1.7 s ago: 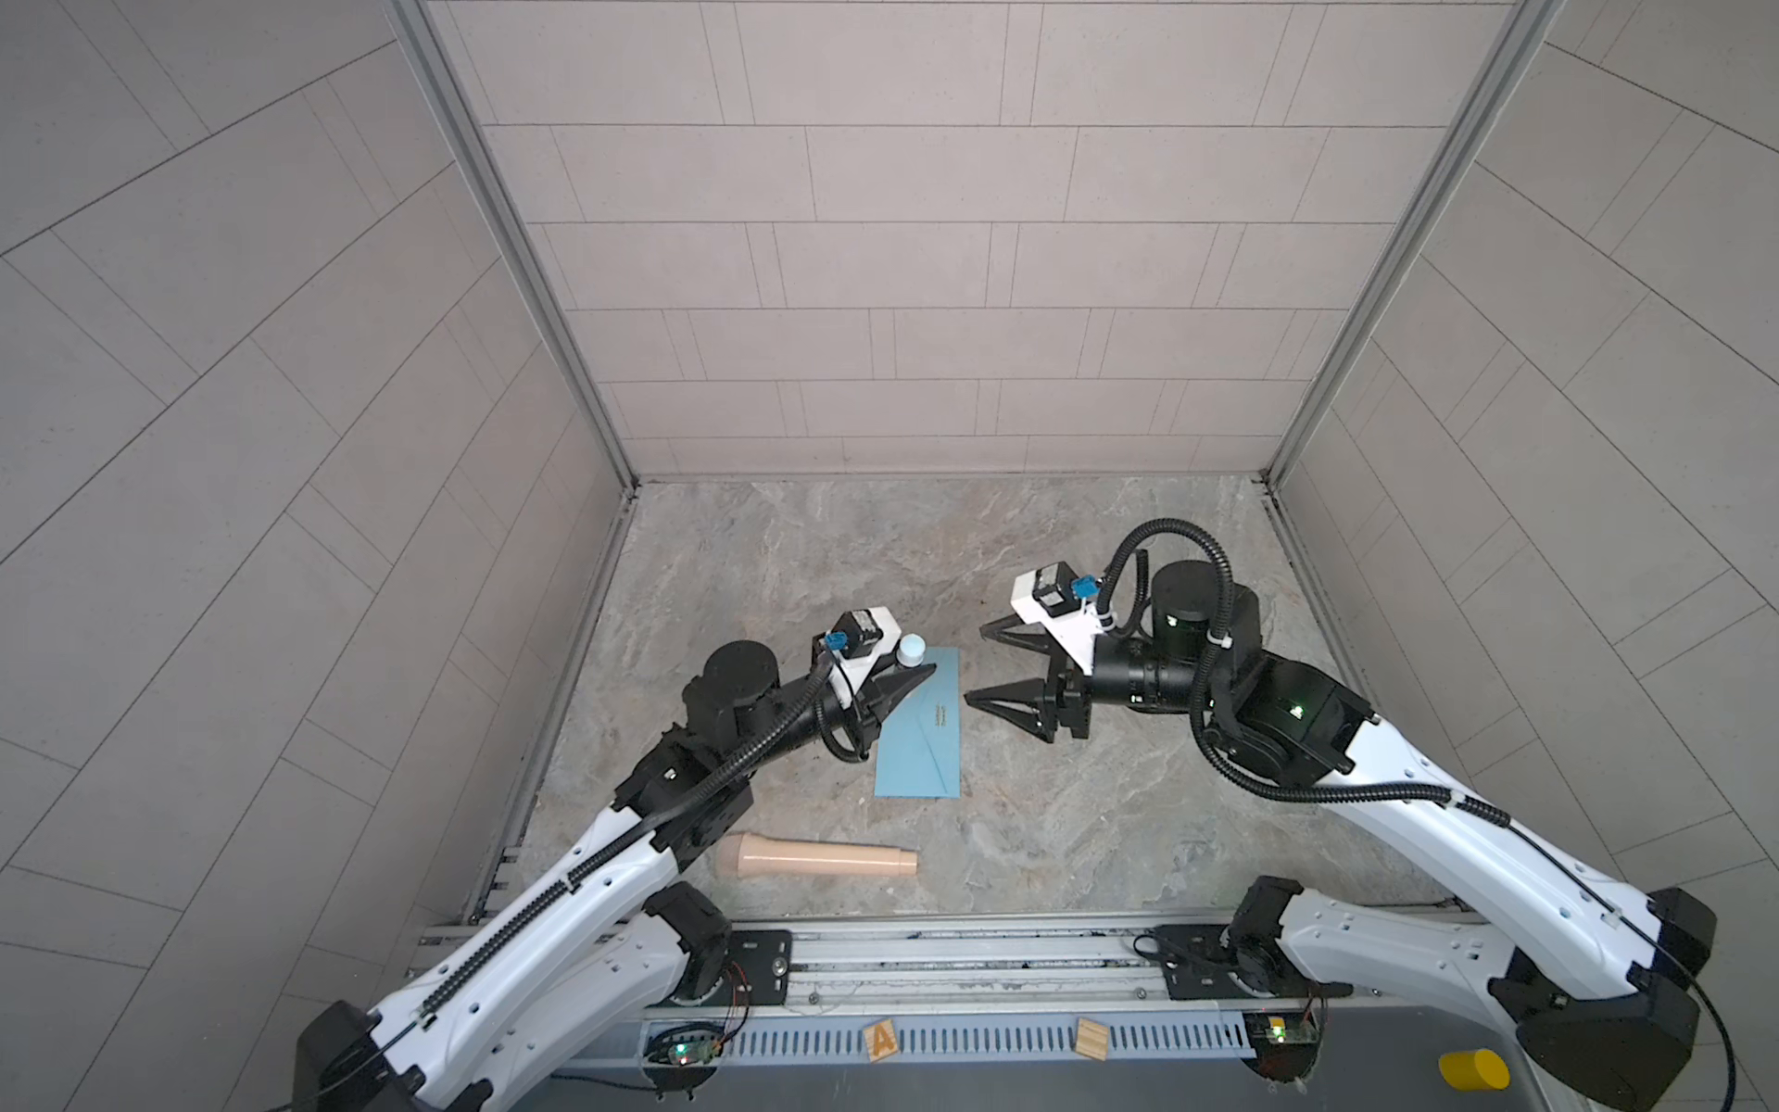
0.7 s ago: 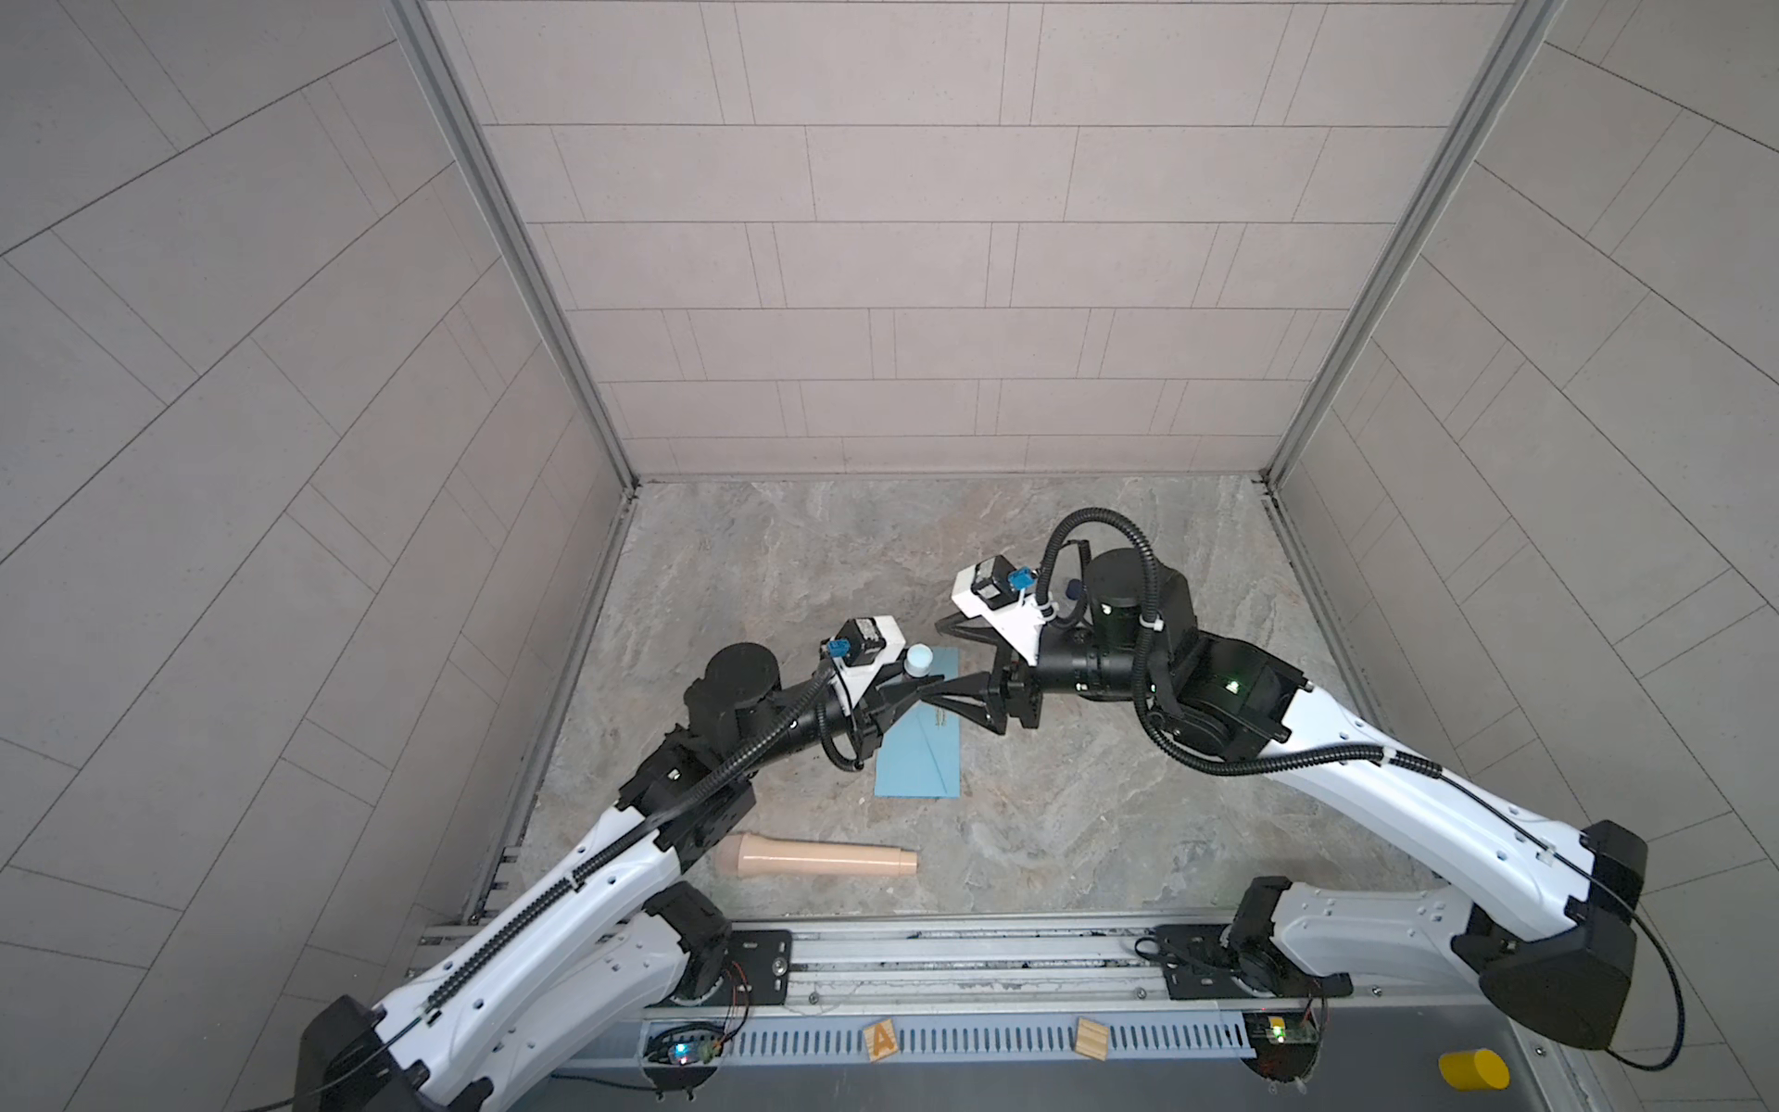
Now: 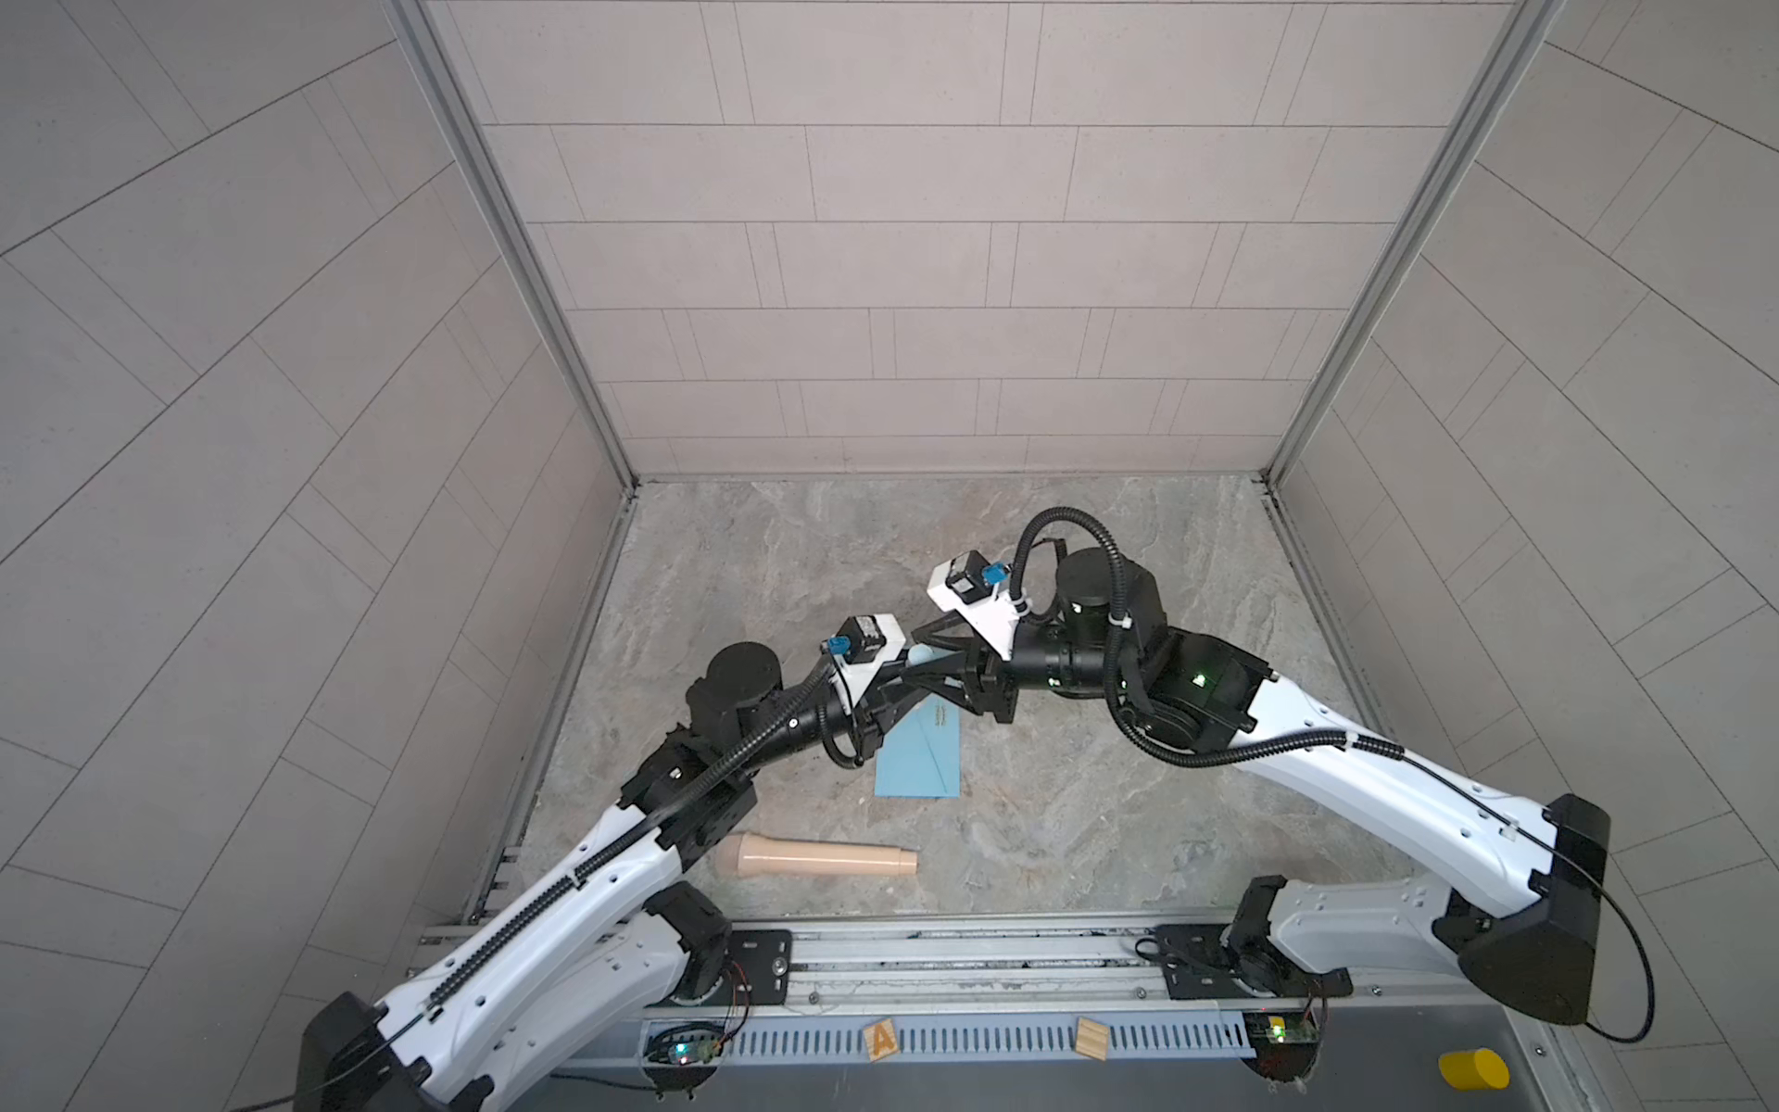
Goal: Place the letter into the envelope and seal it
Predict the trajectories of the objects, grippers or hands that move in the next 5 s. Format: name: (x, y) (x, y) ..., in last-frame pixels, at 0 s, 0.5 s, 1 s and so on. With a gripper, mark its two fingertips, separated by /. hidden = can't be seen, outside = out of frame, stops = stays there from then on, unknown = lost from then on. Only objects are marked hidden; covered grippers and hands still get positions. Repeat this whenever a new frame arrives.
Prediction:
right gripper: (909, 634)/(901, 678) (907, 638)/(901, 673) (906, 639)/(901, 670) (906, 638)/(901, 667) (906, 637)/(901, 664) (911, 629)/(903, 658) (921, 614)/(908, 648) (930, 600)/(912, 641) (939, 587)/(916, 634) (986, 563)/(979, 601) (1047, 546)/(1064, 566)

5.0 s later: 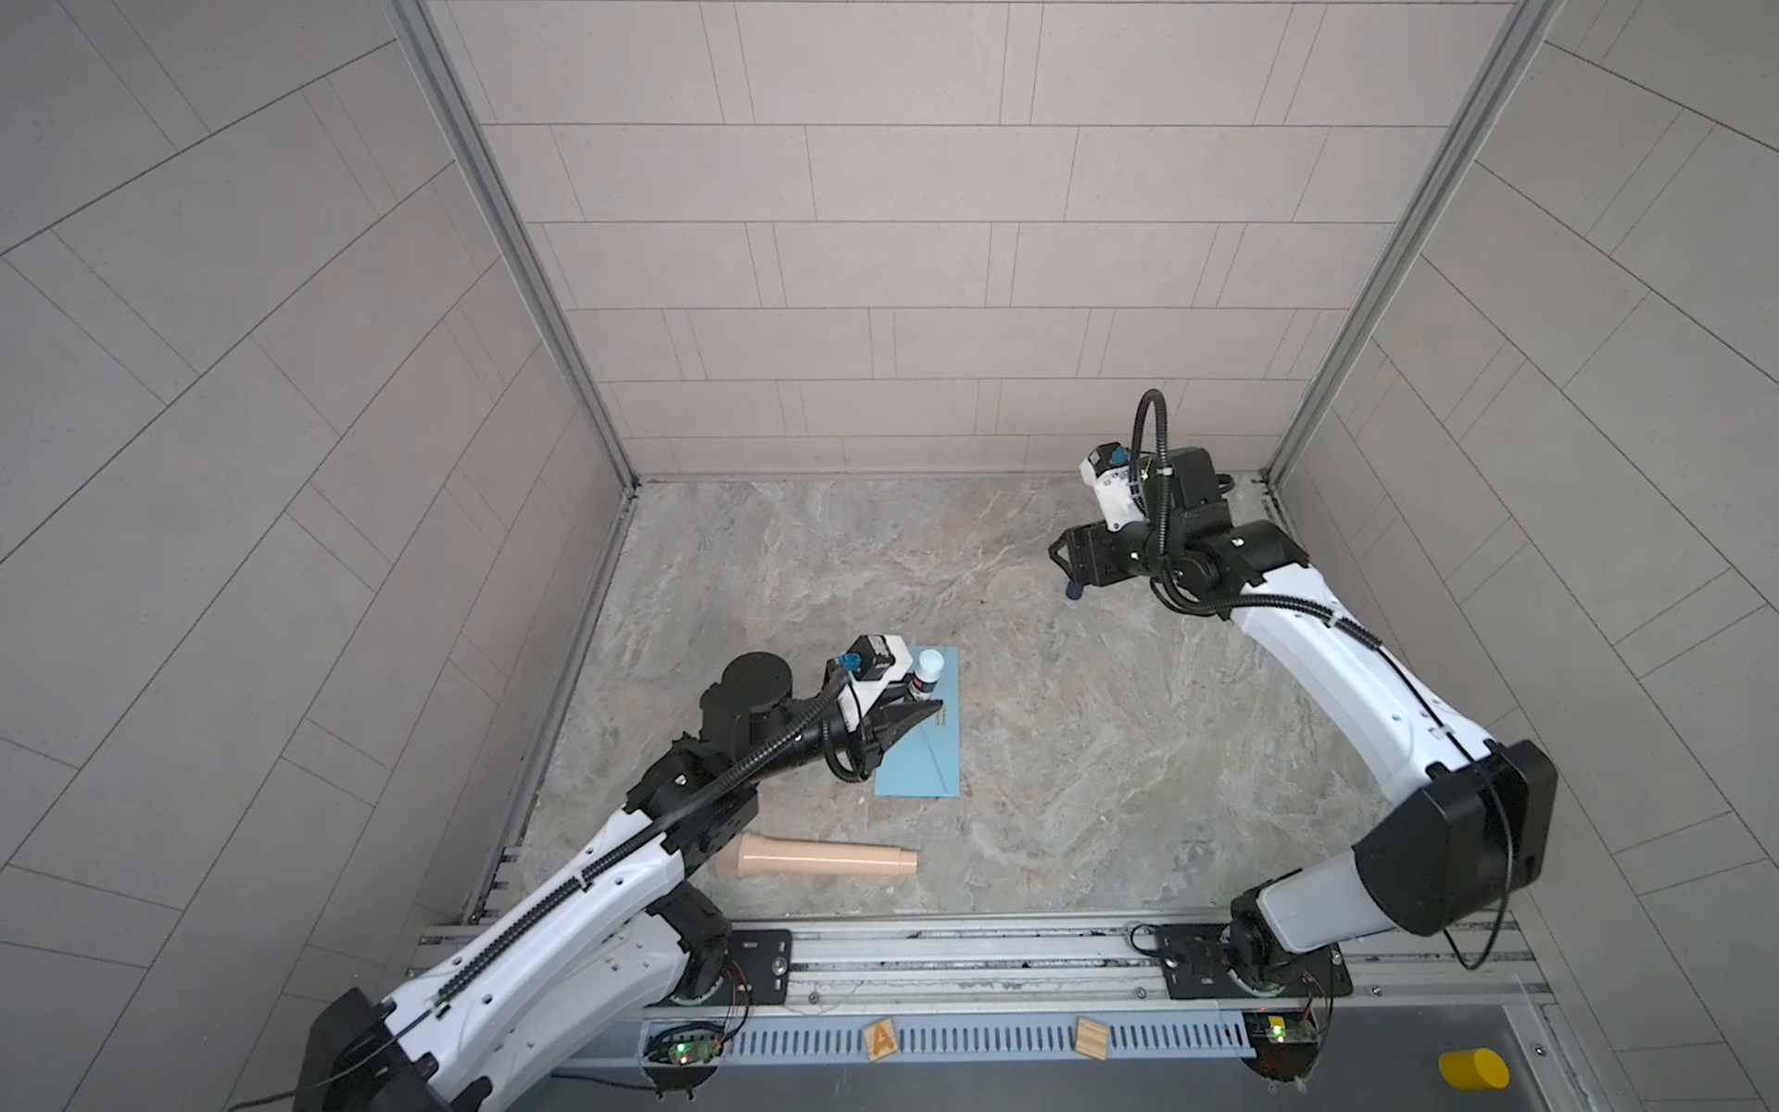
dark blue glue cap: (1073, 589) (1073, 589) (1073, 589) (1073, 589) (1073, 589) (1073, 589) (1073, 589) (1073, 589) (1075, 599) (1078, 620) (1072, 635)
right gripper: (1048, 548)/(1065, 567) (1054, 564)/(1076, 575) (1056, 573)/(1079, 581) (1058, 581)/(1082, 586) (1059, 587)/(1084, 589) (1061, 588)/(1083, 589) (1062, 589)/(1081, 589) (1062, 589)/(1081, 589) (1066, 597)/(1085, 599) (1069, 615)/(1085, 624) (1064, 629)/(1078, 642)

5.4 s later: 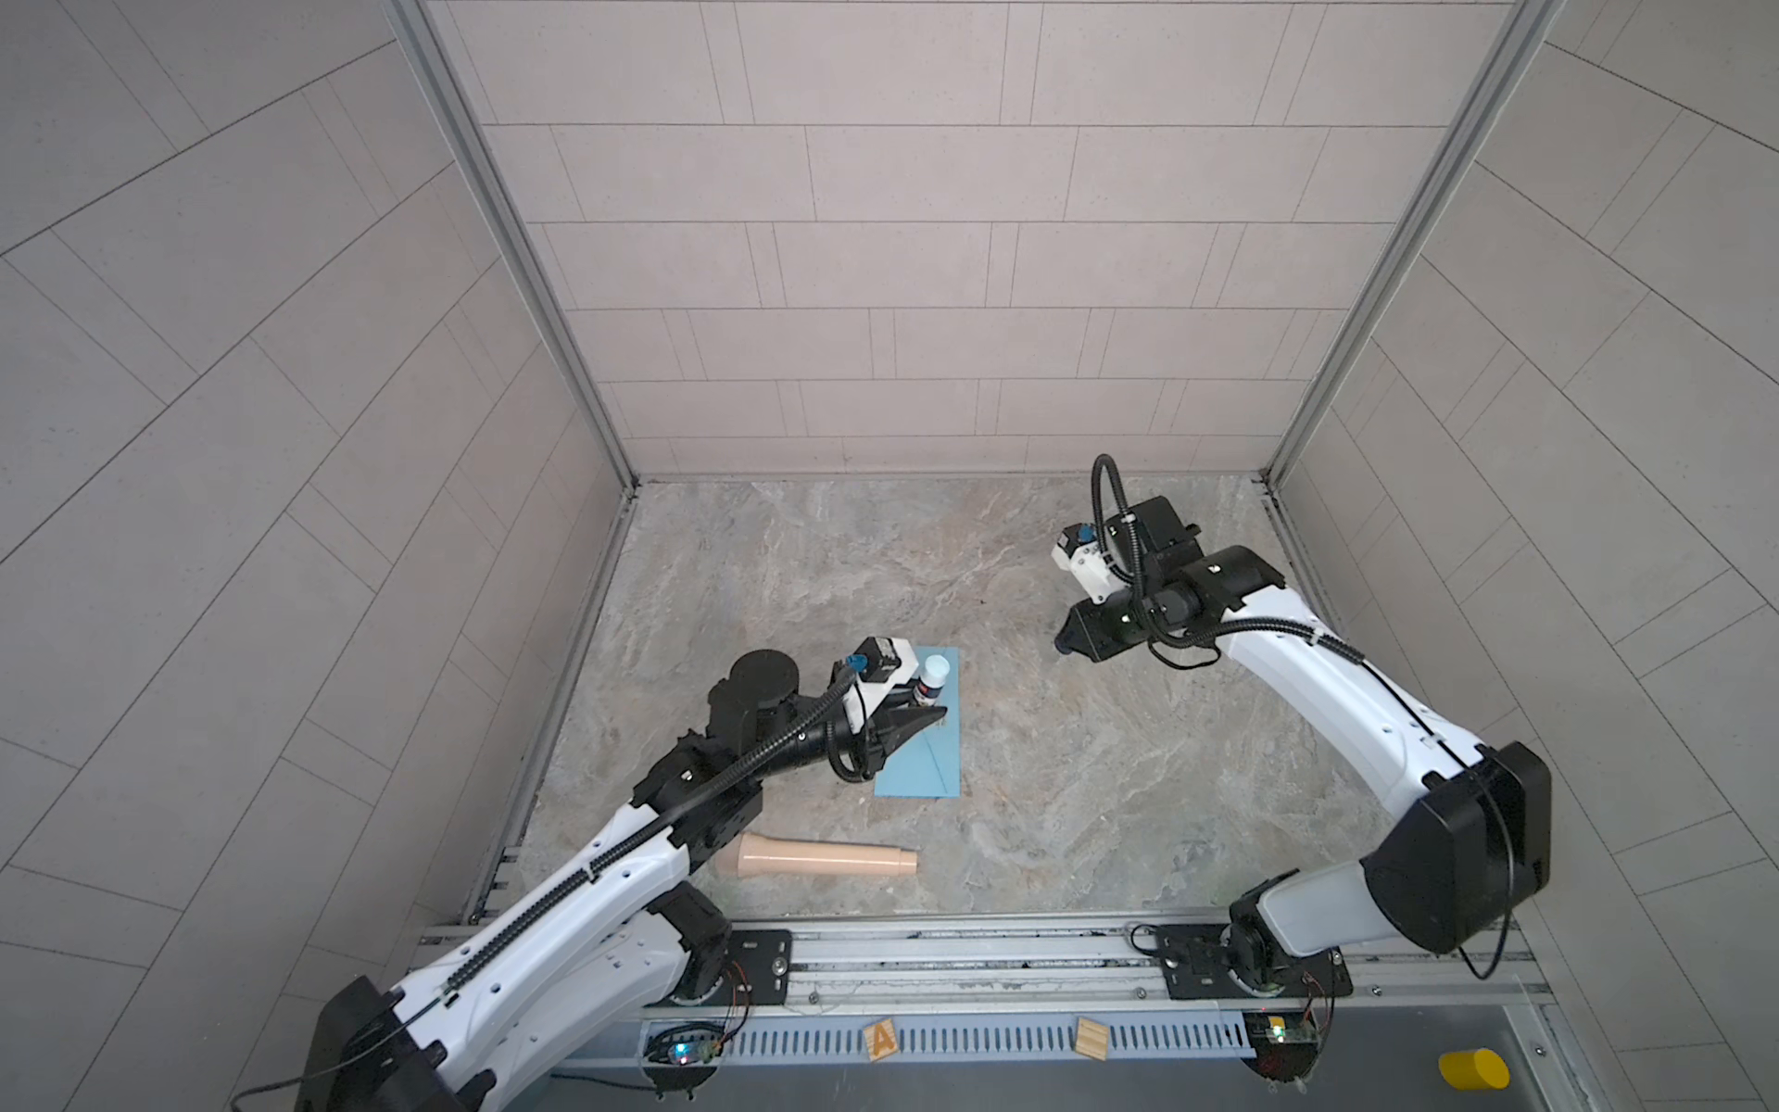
glue stick body: (928, 692) (933, 696) (934, 698) (934, 698) (935, 699) (937, 700) (937, 705) (938, 709) (941, 716) (944, 725) (945, 733)
dark blue glue cap: (1065, 642) (1038, 625) (1006, 633) (976, 653) (966, 662) (958, 669) (956, 674) (956, 680) (957, 688) (959, 695) (961, 703)
left gripper: (920, 692)/(948, 709) (925, 698)/(952, 715) (926, 702)/(953, 719) (926, 703)/(953, 720) (927, 705)/(955, 721) (928, 706)/(956, 723) (930, 708)/(958, 726) (931, 713)/(960, 731) (933, 720)/(962, 739) (936, 726)/(962, 748) (937, 733)/(962, 756)
right gripper: (1056, 637)/(1070, 651) (1031, 618)/(1039, 633) (1003, 623)/(1009, 641) (974, 642)/(982, 661) (963, 652)/(973, 670) (955, 660)/(966, 677) (953, 663)/(965, 680) (953, 669)/(965, 686) (954, 677)/(966, 693) (956, 684)/(969, 701) (956, 692)/(972, 708)

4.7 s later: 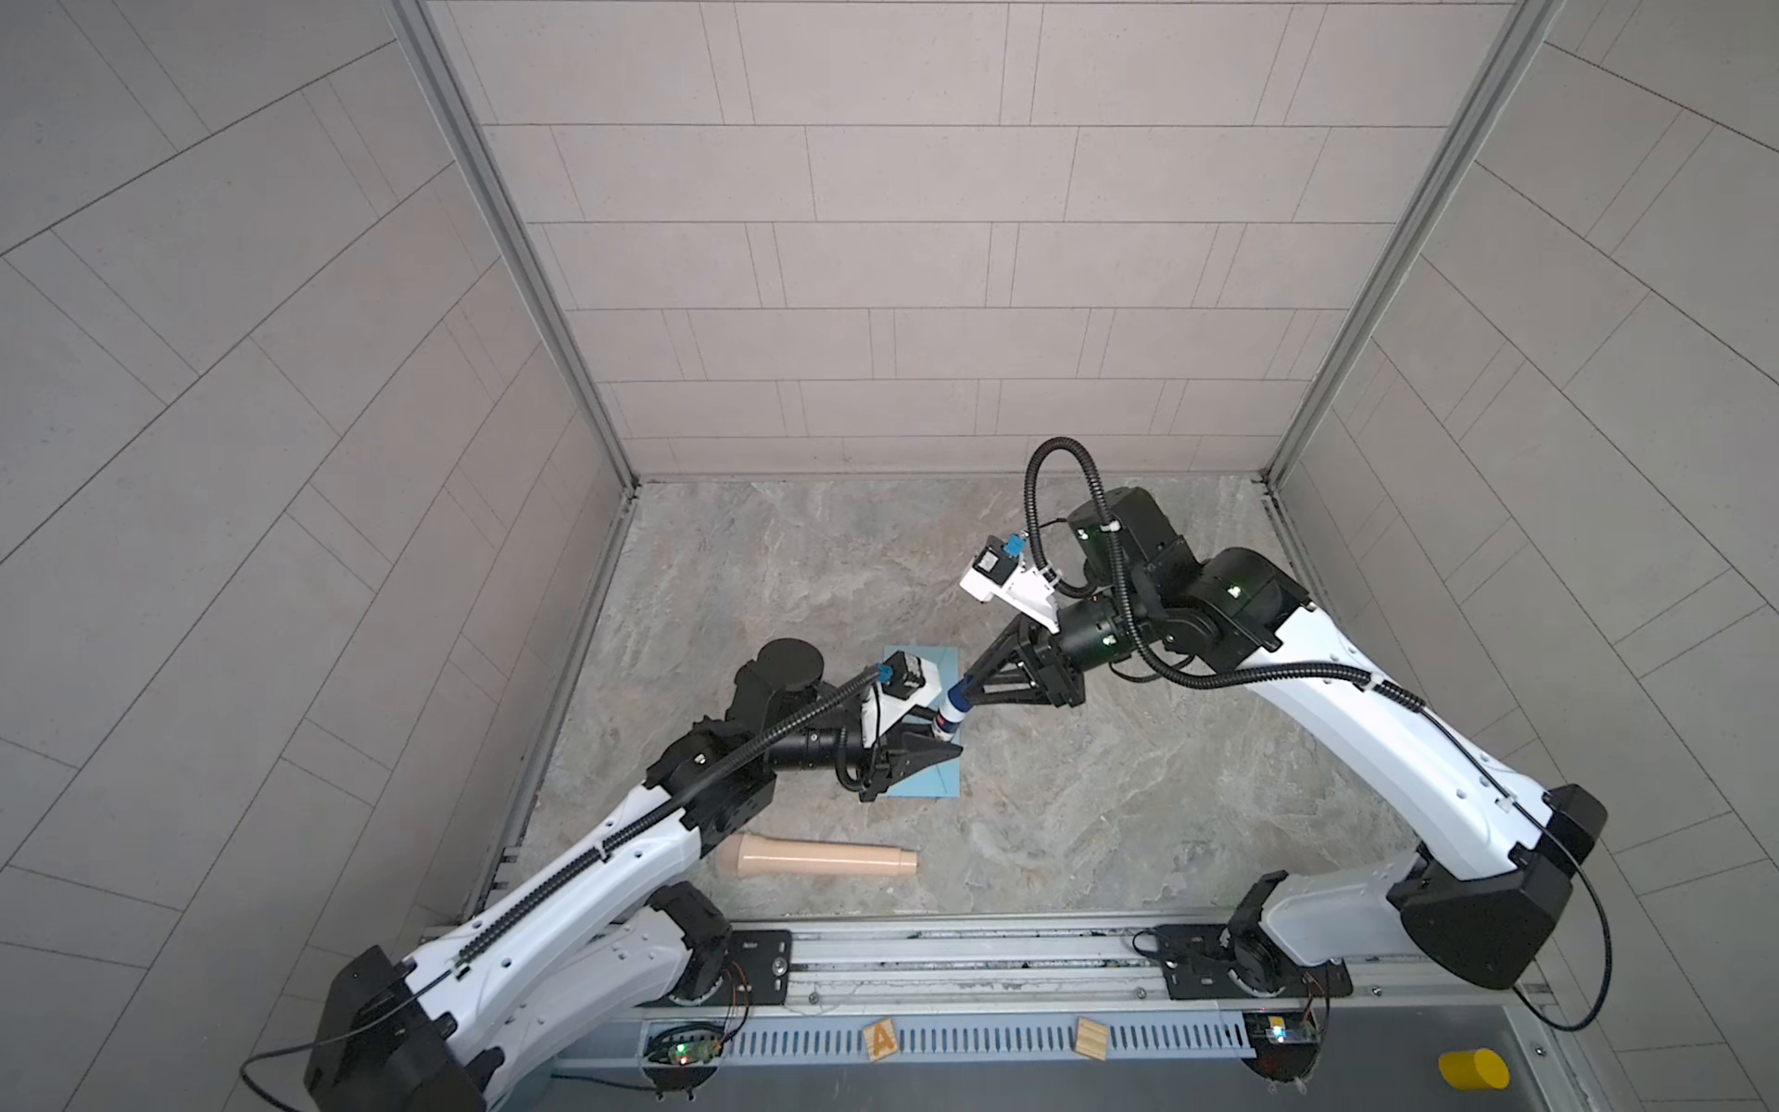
glue stick body: (945, 728) (945, 737) (945, 742) (940, 747) (936, 752) (931, 756) (923, 764) (919, 763) (919, 753) (915, 743) (920, 724)
dark blue glue cap: (959, 698) (962, 706) (962, 714) (956, 722) (951, 729) (945, 737) (934, 748) (928, 746) (926, 737) (923, 726) (928, 707)
left gripper: (937, 728)/(962, 751) (937, 737)/(962, 759) (934, 745)/(962, 767) (931, 749)/(958, 771) (928, 752)/(954, 775) (926, 756)/(951, 778) (917, 762)/(942, 784) (915, 760)/(938, 782) (915, 751)/(938, 771) (912, 740)/(937, 760) (917, 724)/(944, 741)
right gripper: (956, 687)/(970, 703) (956, 695)/(973, 712) (956, 703)/(973, 720) (951, 711)/(967, 726) (945, 718)/(962, 731) (939, 726)/(956, 737) (931, 734)/(948, 742) (925, 732)/(942, 740) (923, 724)/(939, 733) (920, 713)/(937, 721) (923, 694)/(932, 710)

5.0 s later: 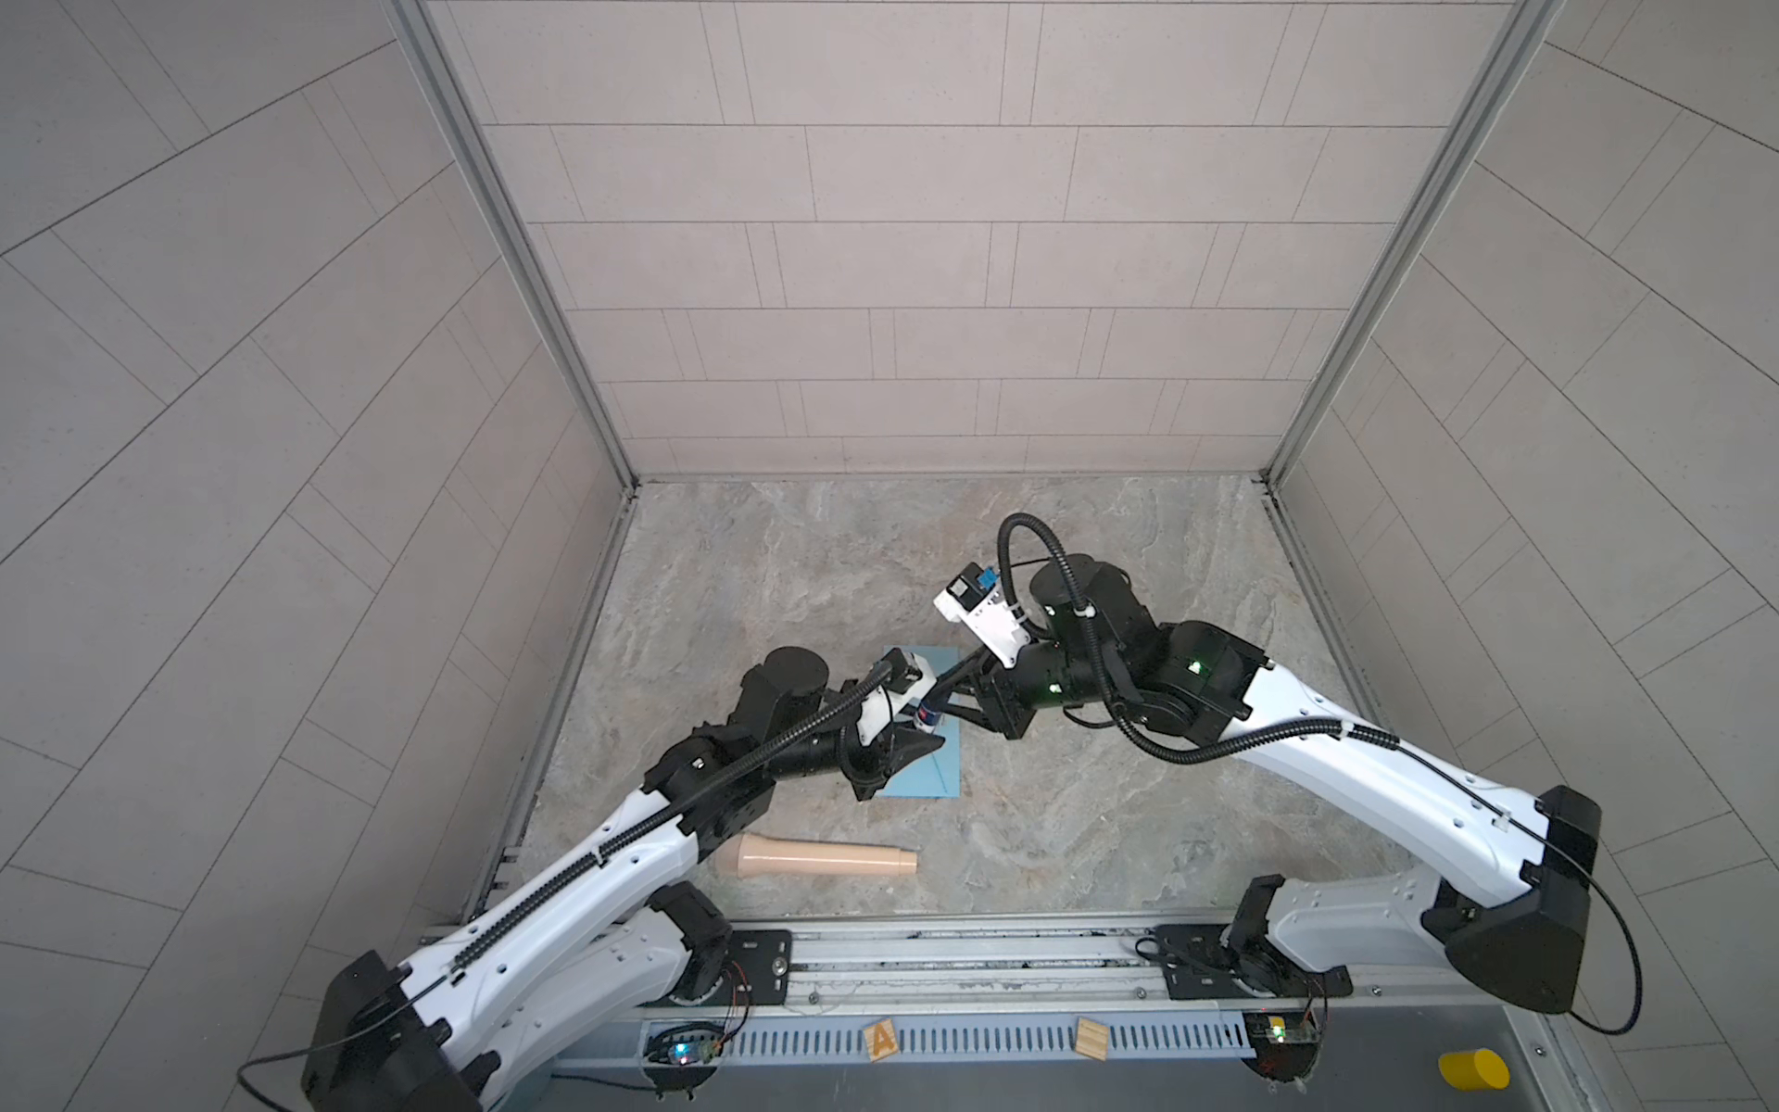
glue stick body: (920, 723) (923, 703) (930, 691) (937, 684) (937, 681) (941, 675) (967, 634) (1054, 571) (1069, 578) (1063, 586) (1064, 591)
dark blue glue cap: (928, 706) (934, 676) (934, 656) (937, 645) (937, 641) (941, 634) (967, 592) (1058, 532) (1068, 545) (1060, 555) (1062, 563)
left gripper: (917, 723)/(945, 739) (920, 703)/(948, 720) (931, 687)/(953, 709) (940, 678)/(962, 700) (943, 675)/(965, 698) (945, 669)/(967, 698) (939, 659)/(967, 701) (920, 651)/(961, 708) stops
right gripper: (923, 692)/(931, 709) (976, 651)/(951, 692) (974, 643)/(947, 694) (961, 640)/(933, 688) (945, 643)/(926, 674) (944, 645)/(930, 664) (962, 606)/(953, 623) (1053, 547)/(1040, 560) (1075, 557)/(1055, 565) (1071, 571)/(1049, 577) (1073, 578)/(1050, 583)

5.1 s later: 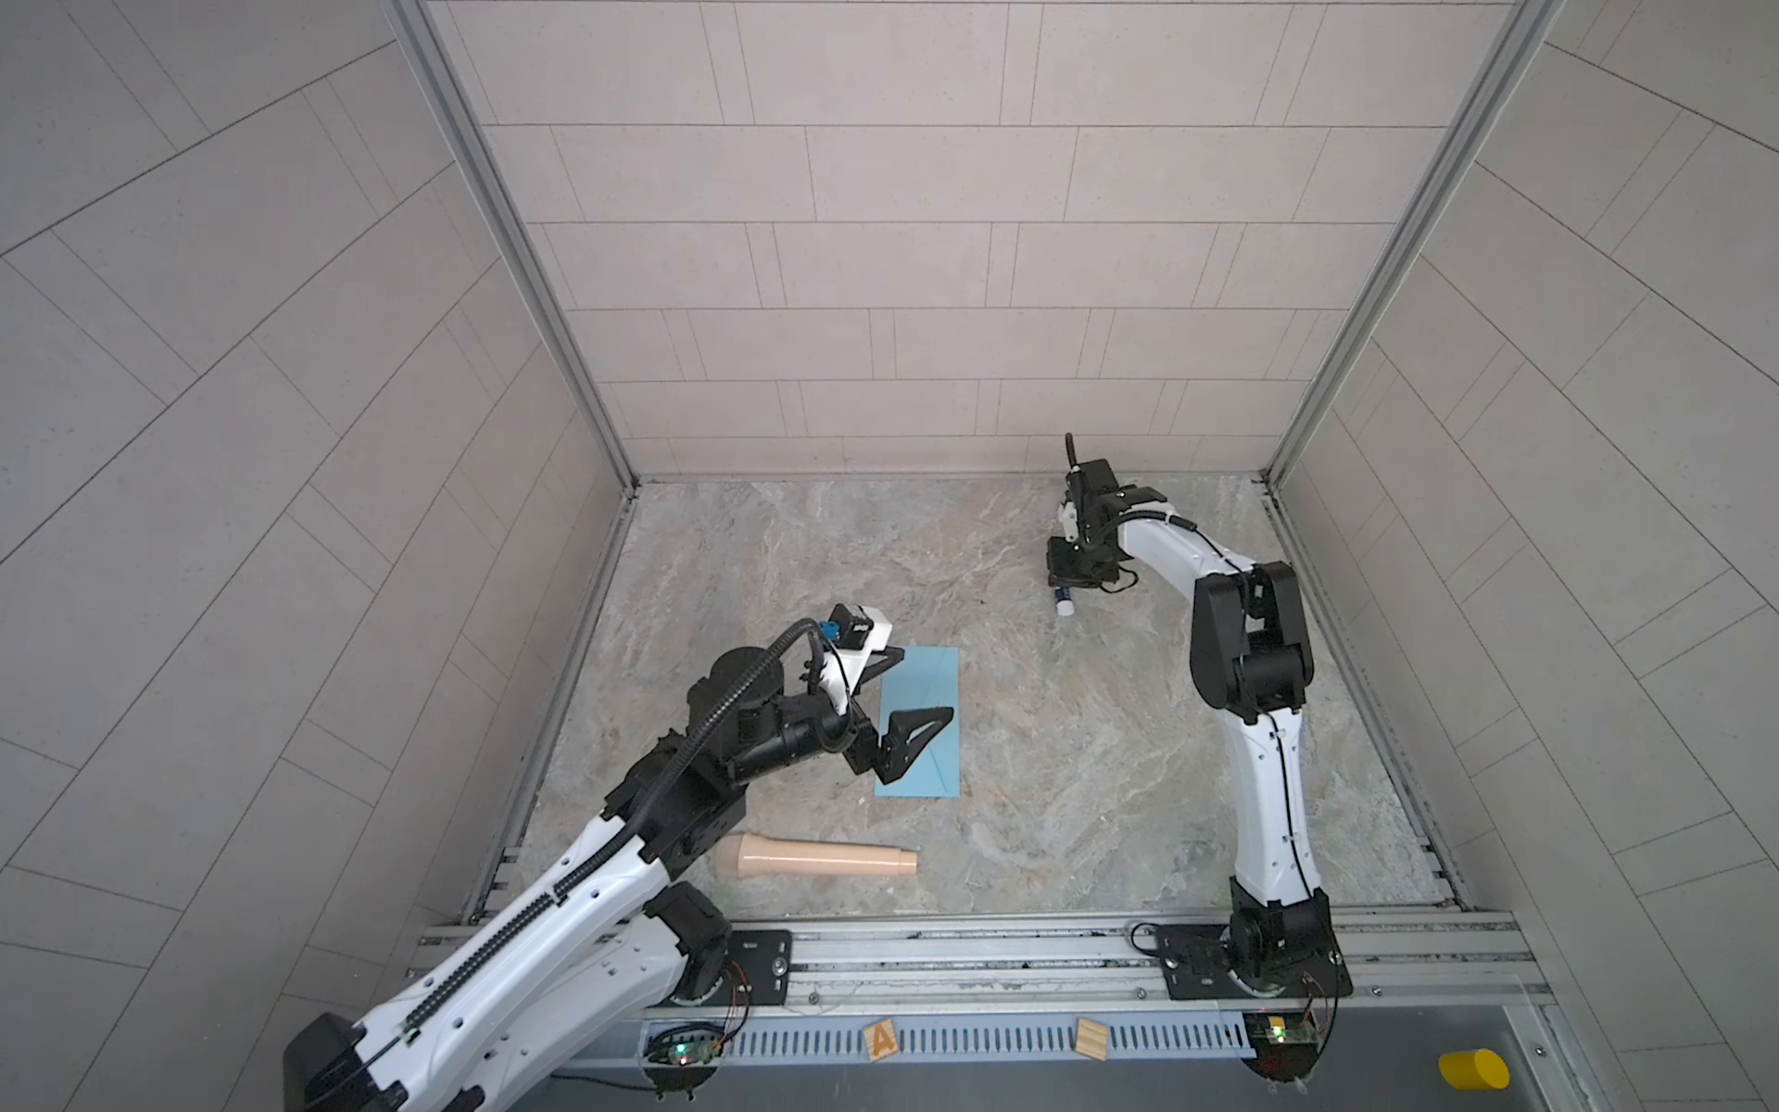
left gripper: (906, 651)/(953, 712) (903, 653)/(953, 712) (903, 653)/(951, 712) (903, 656)/(953, 714) (903, 656)/(951, 714) (902, 655)/(950, 713) (877, 643)/(931, 691) (790, 604)/(848, 625) (728, 615)/(803, 623) (687, 638)/(801, 630) (673, 637)/(796, 626)
right gripper: (1073, 578)/(1051, 584) (1076, 581)/(1054, 587) (1076, 581)/(1054, 587) (1080, 581)/(1049, 584) (1087, 581)/(1042, 581) (1090, 581)/(1040, 578) (1094, 567)/(1046, 562) (1135, 530)/(1098, 519) (1205, 607)/(1136, 600) (1236, 643)/(1139, 635) (1245, 634)/(1142, 626)

